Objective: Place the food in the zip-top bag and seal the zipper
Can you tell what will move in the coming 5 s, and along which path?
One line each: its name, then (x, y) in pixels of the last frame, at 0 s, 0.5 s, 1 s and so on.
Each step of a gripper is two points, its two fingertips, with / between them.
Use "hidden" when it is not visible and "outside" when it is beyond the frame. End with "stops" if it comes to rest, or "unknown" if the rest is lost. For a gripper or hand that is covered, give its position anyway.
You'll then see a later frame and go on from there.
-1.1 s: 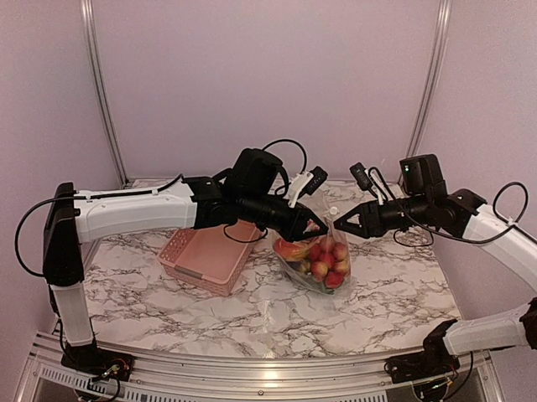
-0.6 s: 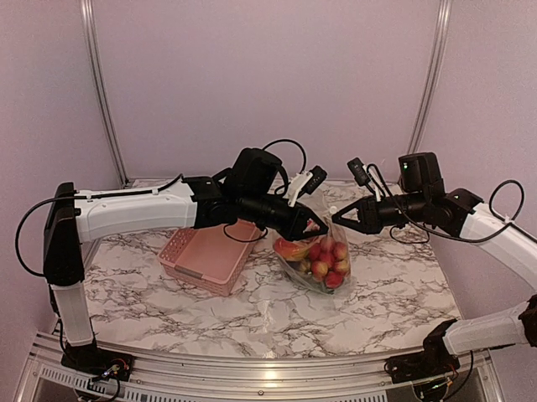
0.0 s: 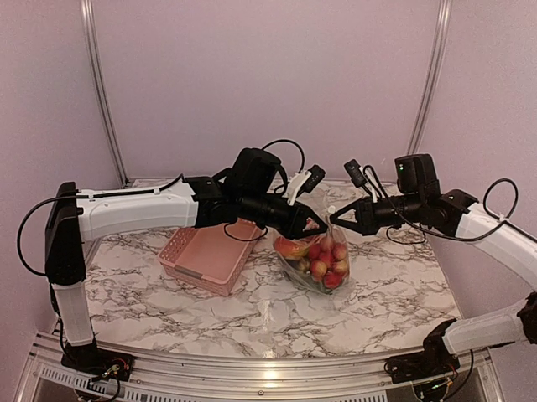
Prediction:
clear zip-top bag: (314, 249) (315, 243) (320, 263) (288, 282) (293, 286) (293, 286) (292, 286) (292, 286) (297, 282) (303, 259) (311, 258)
red-yellow mango: (290, 249) (288, 246) (292, 267) (268, 300) (271, 302) (272, 303) (273, 303) (274, 303) (278, 297) (285, 272) (296, 270)
bunch of small red fruit: (328, 261) (327, 254) (334, 275) (314, 294) (315, 295) (316, 295) (316, 294) (317, 294) (320, 287) (323, 263) (332, 261)
round red fruit: (305, 234) (305, 232) (312, 251) (273, 282) (277, 284) (277, 285) (276, 286) (276, 285) (279, 280) (284, 254) (291, 254)
green cucumber: (317, 284) (321, 278) (342, 300) (306, 328) (309, 328) (309, 328) (310, 326) (311, 326) (314, 320) (311, 294) (320, 293)
robot's left gripper: (325, 228)/(325, 229) (297, 208)/(313, 222) (306, 175)/(320, 200) (308, 210)/(315, 230) (309, 224)/(312, 235) (312, 227)/(314, 230) (312, 227)/(313, 229) (311, 227)/(312, 229) (311, 226)/(312, 227) (296, 224)/(296, 225) (283, 236)/(284, 237)
robot's right gripper: (331, 219)/(331, 219) (338, 208)/(338, 208) (330, 224)/(330, 223) (316, 238)/(316, 238) (313, 238)/(313, 238) (312, 238)/(312, 238) (313, 238)/(313, 238) (313, 238)/(313, 238) (319, 232)/(319, 232) (339, 215)/(339, 215) (359, 206)/(360, 206)

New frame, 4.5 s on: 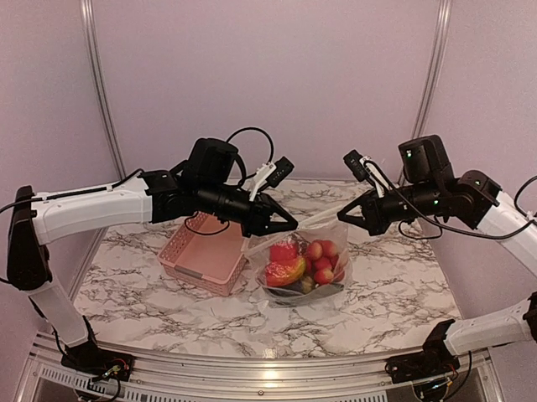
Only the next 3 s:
clear zip-top bag: (303, 259) (312, 258) (320, 258) (323, 255) (328, 238) (325, 233) (325, 252)
red-yellow mango: (285, 271) (297, 270) (307, 268) (311, 263) (317, 242) (313, 244) (315, 266)
bunch of small red fruit: (323, 263) (333, 261) (341, 259) (343, 256) (346, 242) (342, 230) (340, 243)
round red fruit: (284, 253) (292, 254) (299, 255) (303, 250) (309, 235) (311, 228) (314, 247)
green cucumber: (311, 294) (321, 293) (328, 291) (330, 289) (335, 273) (333, 242) hidden
robot's left gripper: (294, 224)/(295, 225) (283, 237)/(283, 238) (272, 245)/(273, 247) (265, 244)/(265, 245) (274, 218)/(275, 220) (262, 227)/(272, 234) (220, 166)/(248, 166)
robot's right gripper: (341, 214)/(341, 214) (360, 207)/(360, 206) (364, 211)/(364, 211) (368, 210)/(368, 210) (368, 195)/(369, 195) (357, 215)/(367, 211) (367, 145)/(398, 151)

